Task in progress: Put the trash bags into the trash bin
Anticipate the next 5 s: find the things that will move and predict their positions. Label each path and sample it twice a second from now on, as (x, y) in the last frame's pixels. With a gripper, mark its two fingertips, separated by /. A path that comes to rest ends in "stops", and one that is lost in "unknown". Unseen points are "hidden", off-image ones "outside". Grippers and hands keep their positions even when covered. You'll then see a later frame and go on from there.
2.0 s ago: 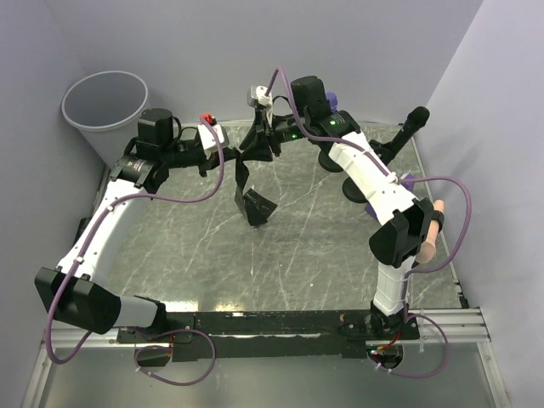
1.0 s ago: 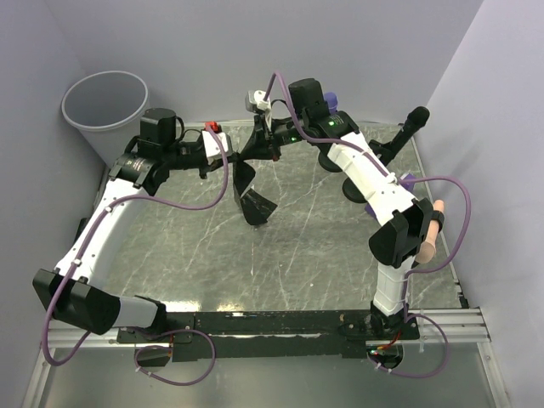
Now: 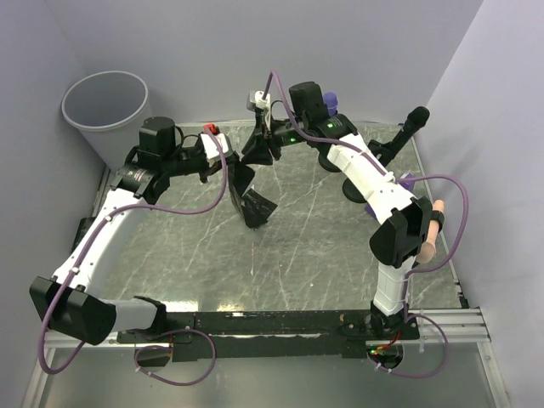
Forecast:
robot's right gripper: (241, 161)/(242, 153) (238, 158)/(238, 154) (237, 156)/(237, 156) (243, 144)/(243, 144) (236, 157)/(237, 147) (235, 157)/(235, 151) (233, 157)/(233, 156) (238, 146)/(238, 146) (237, 156)/(238, 149) (232, 153)/(232, 147) (231, 151)/(232, 148)

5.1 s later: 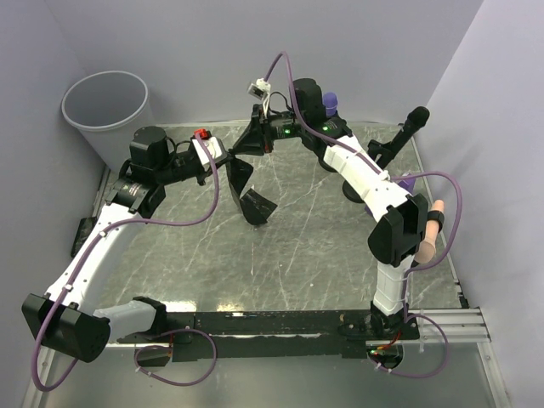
robot's right gripper: (231, 151)/(232, 148) (231, 156)/(232, 152) (229, 154)/(229, 154) (237, 153)/(237, 153) (235, 156)/(239, 145) (233, 161)/(234, 151) (230, 160)/(230, 157) (237, 156)/(237, 156) (243, 153)/(245, 145) (232, 156)/(233, 152) (232, 155)/(232, 153)

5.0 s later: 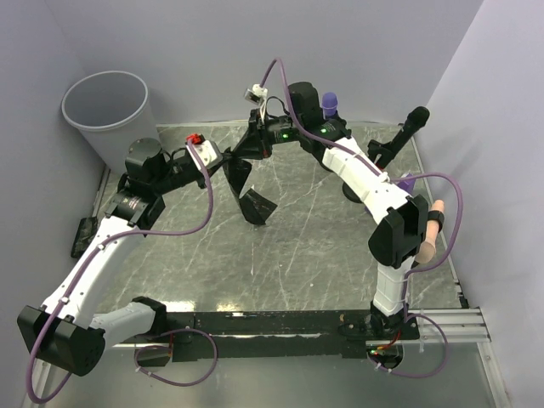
black trash bag: (246, 190) (247, 192) (246, 195) (244, 195) (252, 182) (259, 176) (265, 176) (259, 178) (257, 180) stops
robot's left gripper: (231, 156)/(231, 156) (231, 158)/(231, 158) (231, 158)/(231, 158) (232, 157)/(232, 157) (228, 162)/(228, 162) (227, 165)/(227, 165) (214, 157)/(227, 170) (237, 135)/(247, 147) (246, 141)/(251, 148) (243, 140)/(247, 145) (247, 149)/(248, 150)
robot's right gripper: (232, 155)/(232, 153) (232, 156)/(232, 153) (231, 160)/(231, 157) (229, 160)/(229, 160) (257, 140)/(257, 140) (277, 126)/(277, 126) (273, 124)/(273, 124) (255, 132)/(255, 132) stops

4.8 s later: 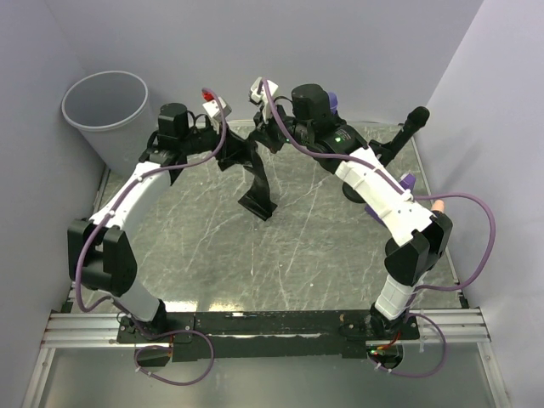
black trash bag: (255, 180) (257, 180) (258, 181) (258, 182) (257, 183) (257, 184) (254, 179) (248, 174) (244, 170) stops
robot's left gripper: (246, 143)/(248, 145) (250, 162)/(250, 162) (245, 151)/(245, 151) (243, 146)/(243, 146) (241, 149)/(241, 149) (239, 150)/(239, 150) (225, 148)/(225, 148) (216, 146)/(216, 146) (211, 139)/(211, 139) (216, 135)/(216, 135) (212, 135)/(212, 135)
robot's right gripper: (250, 136)/(250, 136) (254, 132)/(254, 132) (259, 122)/(275, 108) (245, 160)/(252, 142) (241, 162)/(243, 152) (241, 152)/(241, 152) (262, 152)/(262, 152) (277, 158)/(277, 158) (282, 158)/(287, 148) (240, 151)/(256, 138) (256, 158)/(256, 158)

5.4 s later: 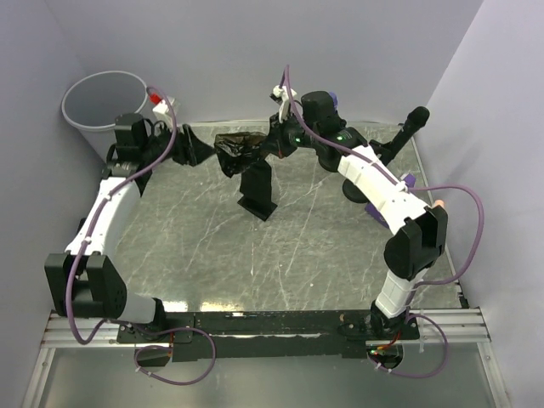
black trash bag: (250, 170) (251, 169) (251, 168) (249, 164) (245, 162) (244, 164) (241, 190) (249, 210) stops
robot's left gripper: (203, 145)/(216, 150) (219, 157)/(229, 159) (224, 150)/(224, 150) (214, 146)/(214, 146) (216, 141)/(216, 141) (219, 145)/(219, 145) (194, 146)/(199, 148) (187, 173)/(196, 177) (187, 178)/(198, 178) stops
robot's right gripper: (262, 148)/(262, 148) (260, 144)/(260, 144) (268, 143)/(268, 143) (284, 146)/(290, 142) (250, 165)/(254, 148) (235, 169)/(235, 151) (239, 169)/(239, 169) (245, 188)/(243, 176) (244, 192)/(246, 182) (244, 199)/(247, 191) (244, 205)/(247, 199)

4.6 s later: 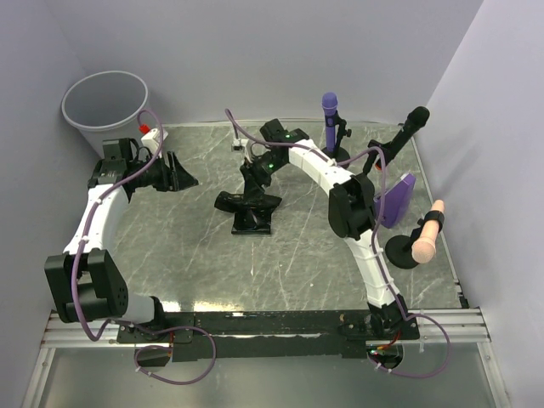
black trash bag: (249, 210) (249, 210) (249, 210) (249, 210) (248, 211) (251, 195) (249, 193) (248, 198) (247, 198) (249, 200) (255, 201)
robot's left gripper: (186, 181)/(197, 182) (186, 181)/(197, 182) (186, 183)/(197, 184) (186, 183)/(197, 184) (188, 184)/(198, 185) (193, 185)/(203, 182) (200, 162)/(205, 156) (212, 174)/(219, 169) (227, 185)/(233, 182) (231, 184)/(232, 183) (218, 158)/(219, 157)
robot's right gripper: (244, 201)/(247, 194) (243, 204)/(246, 198) (245, 194)/(248, 187) (244, 202)/(246, 198) (242, 205)/(243, 204) (246, 198)/(246, 198) (236, 188)/(236, 188) (240, 195)/(240, 195) (239, 196)/(239, 196) (241, 198)/(241, 198) (258, 201)/(258, 201)

